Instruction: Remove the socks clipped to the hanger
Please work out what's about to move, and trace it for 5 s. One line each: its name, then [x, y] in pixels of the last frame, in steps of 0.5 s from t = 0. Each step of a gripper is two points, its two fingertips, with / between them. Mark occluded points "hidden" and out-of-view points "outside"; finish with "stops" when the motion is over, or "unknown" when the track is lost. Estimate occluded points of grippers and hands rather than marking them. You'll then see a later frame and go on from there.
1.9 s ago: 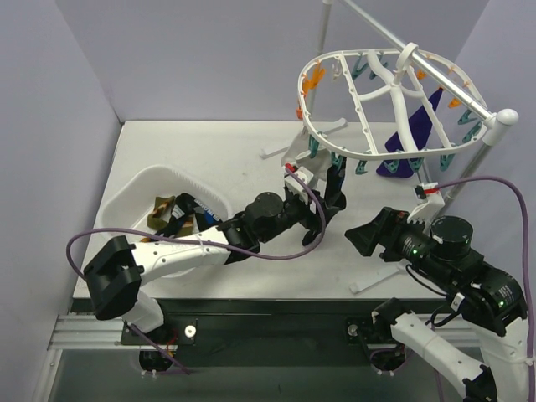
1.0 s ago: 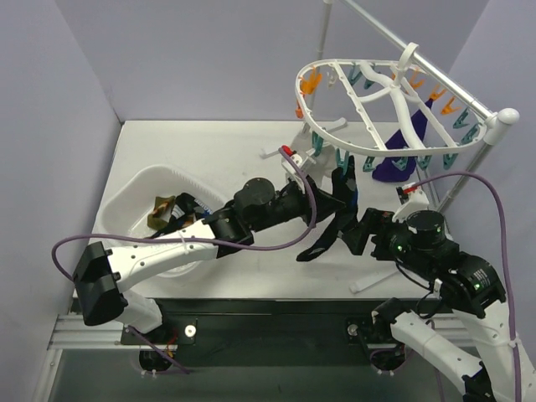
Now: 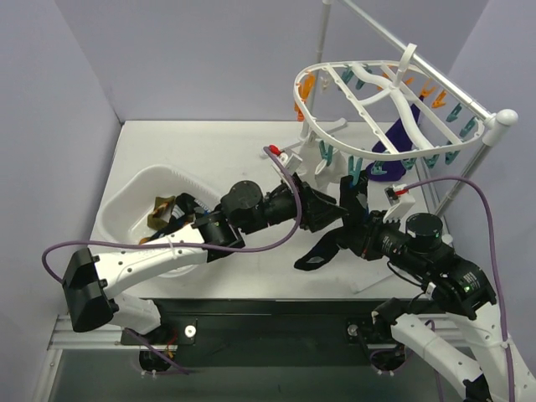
black sock with blue marks: [343, 226] [343, 226] [343, 227] [343, 229] [341, 234] [338, 241] stops
white sock: [325, 178] [322, 175] [321, 182] [320, 186] [320, 186] hidden [333, 190] [328, 194] [331, 193] [346, 183] [328, 180]
white sock: [306, 157] [303, 153] [303, 156] [302, 157] [302, 157] [305, 159] [313, 164] [313, 164] [316, 165] [321, 167] [310, 168]
robot's left gripper: [335, 200]/[347, 210] [335, 175]/[352, 189] [342, 160]/[364, 171] [356, 159]/[365, 163] [361, 162]/[364, 163] [349, 164]/[370, 177] [316, 174]/[341, 198] [349, 169]/[372, 183] [364, 164]/[369, 167] [331, 190]/[355, 215] [313, 246]/[327, 272]
robot's right gripper: [341, 235]/[342, 235] [341, 236]/[342, 236] [342, 237]/[343, 237] [343, 238]/[344, 238] [339, 246]/[340, 245] [338, 255]/[339, 254] [336, 258]/[337, 258] stops

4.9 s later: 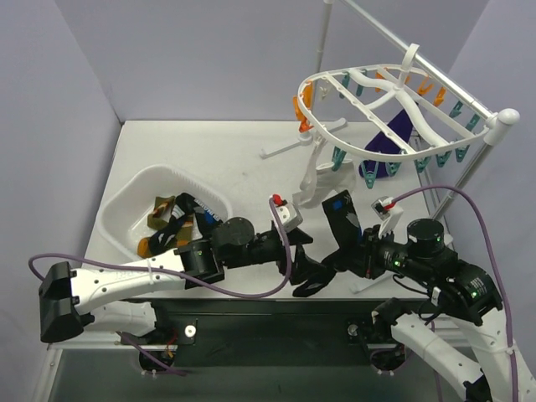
black sock with blue marks: [337, 243] [322, 236] [250, 213] [180, 208] [178, 227] stops
white sock: [330, 181] [319, 177] [319, 179] [322, 176] [319, 177] [324, 181] [326, 174] [325, 176] [328, 183] [329, 195] [333, 200]
white sock: [311, 170] [305, 161] [305, 162] [305, 164] [305, 168] [306, 171] [305, 165] [306, 163] [307, 164] [306, 167] [309, 171]
robot's left gripper: [313, 240]/[327, 267] [327, 263]/[327, 263] [245, 208]/[245, 208] [174, 181]/[179, 180] [173, 185]/[199, 179] [276, 196]/[290, 212] [295, 191]/[312, 213] [316, 193]/[324, 202] [326, 202]/[326, 202] [335, 218]/[335, 218] [331, 214]/[340, 227]
robot's right gripper: [338, 260]/[339, 259] [333, 262]/[338, 260] [329, 263]/[342, 257] [328, 261]/[342, 255] [328, 260]/[342, 255] [333, 256]/[347, 252] [338, 253]/[353, 249] [339, 253]/[354, 249] [337, 250]/[354, 247] [326, 241]/[340, 238] [328, 241]/[328, 240]

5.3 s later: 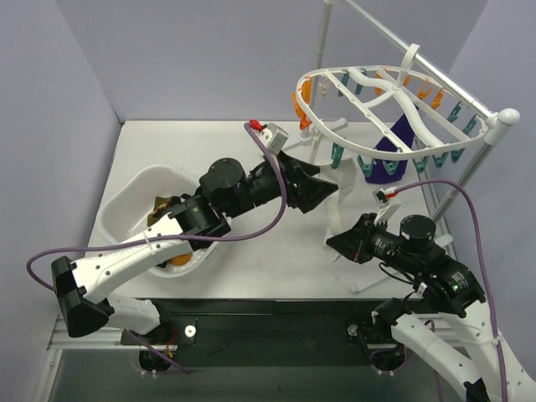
white sock: [338, 201] [338, 201] [337, 201] [338, 220] [341, 250] [337, 263] [337, 272] [334, 276] [333, 268] [295, 230] [207, 190]
robot's left gripper: [319, 169]/[338, 186] [324, 155]/[345, 169] [332, 148]/[348, 158] [339, 148]/[346, 153] [335, 150]/[350, 159] [317, 189]/[333, 210] [310, 234]/[315, 262] [330, 259]/[329, 295] [339, 256]/[343, 275] [313, 235]/[313, 235] [200, 183]/[201, 183]
robot's right gripper: [328, 241]/[328, 241] [328, 241]/[328, 241] [328, 242]/[328, 242] [331, 247]/[331, 247] [333, 255]/[333, 255] [333, 256]/[333, 256] [330, 266]/[331, 265] [329, 270]/[329, 269] [329, 267]/[330, 267] [325, 271]/[336, 259] [324, 266]/[338, 257]

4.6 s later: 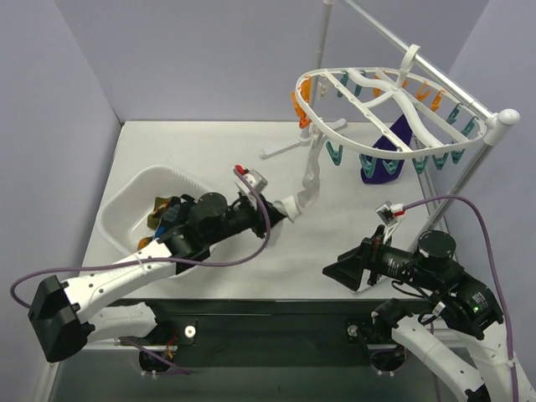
white sock: [281, 217] [179, 180] [165, 212] stops
white sock: [312, 174] [312, 178] [312, 175] [309, 174] [312, 173] [324, 188] [335, 205] [344, 214] [350, 220] [354, 225] [352, 230]
purple sock: [387, 151] [386, 150] [386, 150] [387, 151] [388, 151] [387, 151] [385, 149] [379, 144] [375, 141] [369, 140] [365, 139]
robot's left gripper: [287, 212]/[288, 212] [170, 186]/[195, 181] [200, 180]/[226, 179] [283, 182]/[306, 201] [310, 166]/[315, 170] [329, 182]/[329, 182] [343, 205]/[343, 205] [351, 217]/[351, 218] [357, 225]/[357, 225] [355, 229]/[355, 229] [354, 235]/[354, 235]
robot's right gripper: [324, 269]/[337, 258] [323, 266]/[338, 256] [323, 263]/[339, 254] [327, 261]/[343, 253] [328, 260]/[345, 253] [335, 249]/[354, 245] [330, 239]/[351, 235] [329, 240]/[345, 235] [339, 235]/[339, 235] [341, 249]/[362, 243] [342, 257]/[358, 245]

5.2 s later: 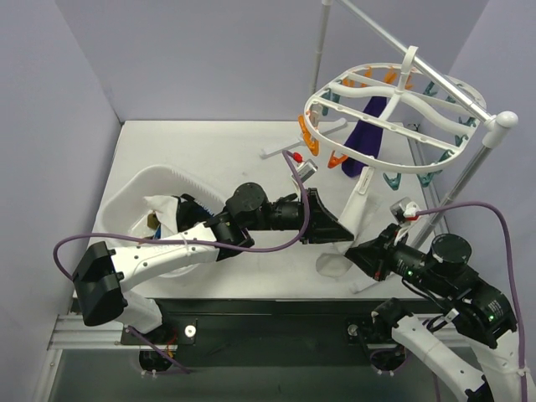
white sock: [349, 233] [353, 228] [355, 229] [354, 230] [351, 252] [348, 266] [346, 272] [345, 271] [337, 263] [267, 231] [186, 207]
robot's left gripper: [354, 236]/[354, 236] [344, 211]/[352, 225] [355, 167]/[372, 187] [373, 172]/[385, 184] [377, 169]/[382, 173] [361, 185]/[375, 195] [329, 221]/[339, 242] [342, 260]/[349, 285] [350, 271]/[350, 271] [271, 208]/[271, 209] [185, 193]/[189, 192]
robot's right gripper: [345, 251]/[345, 251] [344, 252]/[344, 252] [345, 253]/[345, 253] [345, 253]/[345, 253] [348, 261]/[348, 261] [348, 267]/[348, 267] [347, 266]/[347, 266] [345, 266]/[345, 265] [344, 264]/[345, 263] [335, 264]/[353, 255] [328, 260]/[347, 253]

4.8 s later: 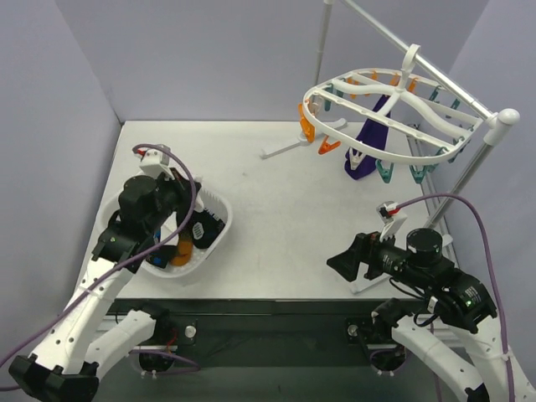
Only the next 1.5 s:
white sock: [188, 199] [181, 220] [175, 222] [172, 219]
robot's left gripper: [199, 183]/[200, 183] [174, 209]/[201, 200] [188, 204]/[215, 198] [260, 236]/[280, 249]
robot's right gripper: [329, 260]/[347, 253] [327, 257]/[347, 254] [328, 251]/[349, 253] [321, 252]/[341, 257]

